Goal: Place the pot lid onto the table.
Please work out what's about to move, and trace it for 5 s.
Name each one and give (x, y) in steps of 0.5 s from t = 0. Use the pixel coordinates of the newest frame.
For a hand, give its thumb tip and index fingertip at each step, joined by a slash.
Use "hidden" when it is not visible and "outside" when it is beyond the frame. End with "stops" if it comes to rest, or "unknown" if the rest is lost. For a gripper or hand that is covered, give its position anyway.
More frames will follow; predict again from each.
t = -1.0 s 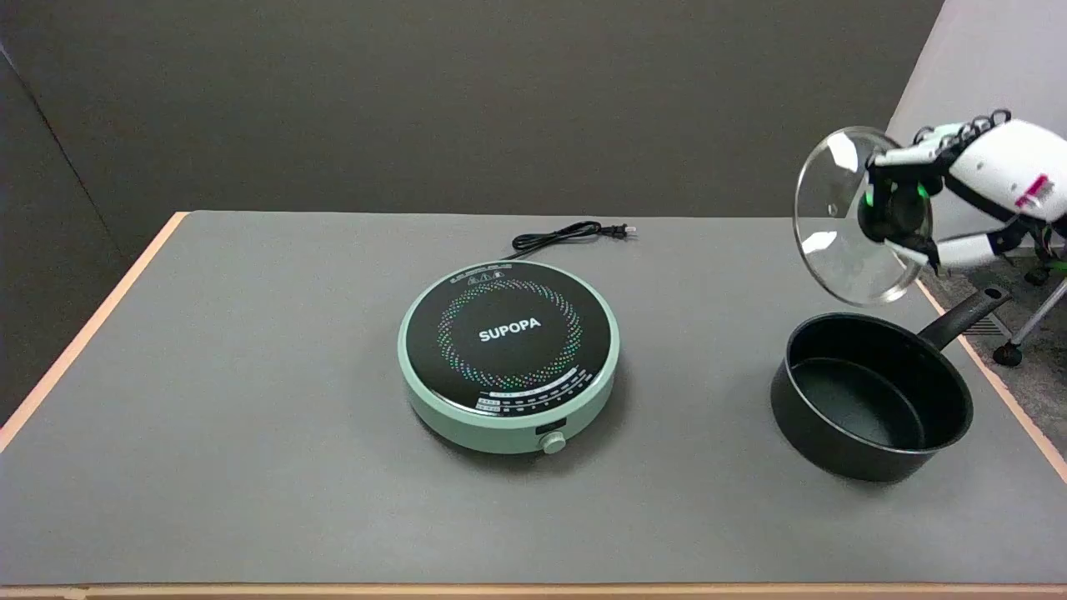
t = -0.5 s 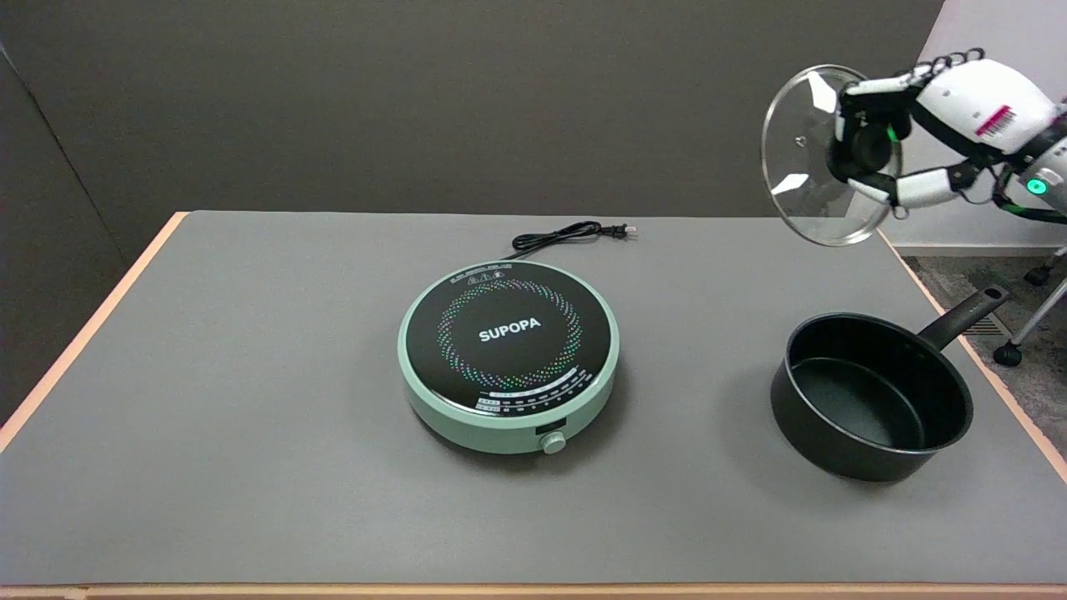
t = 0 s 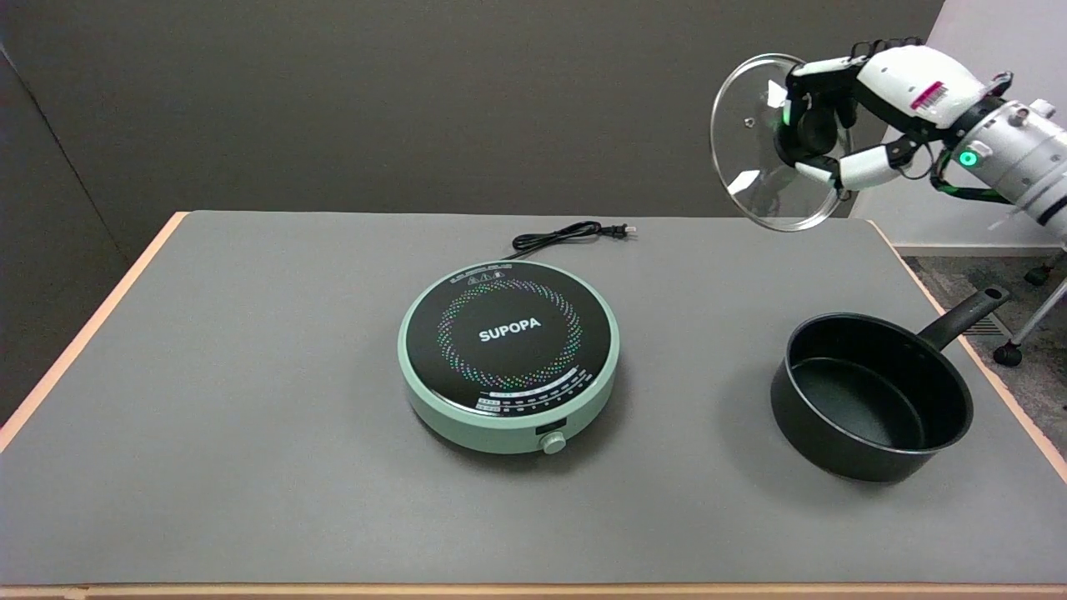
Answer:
glass pot lid with black knob: (782, 142) (791, 140) (817, 132) (824, 130) (812, 133) (797, 127) (744, 130) (693, 148) (676, 209) (692, 248) (693, 264)
white and black robot hand: (797, 165)/(787, 110) (804, 159)/(794, 114) (830, 145)/(824, 105) (837, 138)/(842, 95) (825, 138)/(830, 95) (810, 132)/(814, 89) (757, 135)/(758, 91) (706, 152)/(699, 109) (687, 210)/(671, 170) (701, 247)/(679, 213) (699, 263)/(675, 231)

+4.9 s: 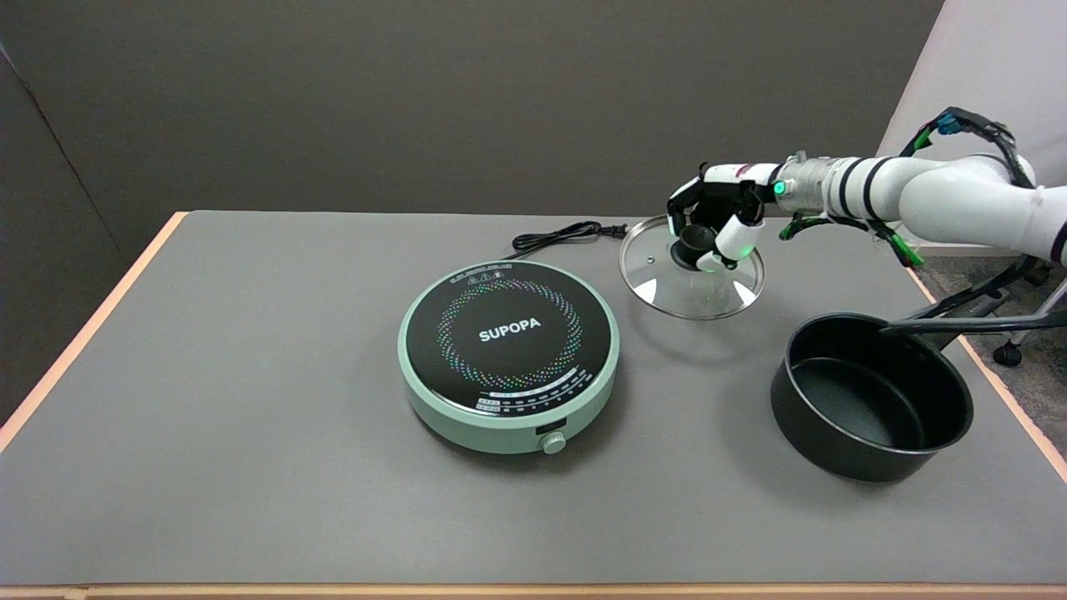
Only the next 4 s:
white and black robot hand: (699, 263)/(673, 232) (703, 261)/(681, 229) (712, 267)/(694, 237) (713, 273)/(696, 245) (712, 275)/(696, 247) (712, 277)/(695, 250) (696, 273)/(685, 229) (662, 223)/(674, 173) (672, 118)/(689, 107)

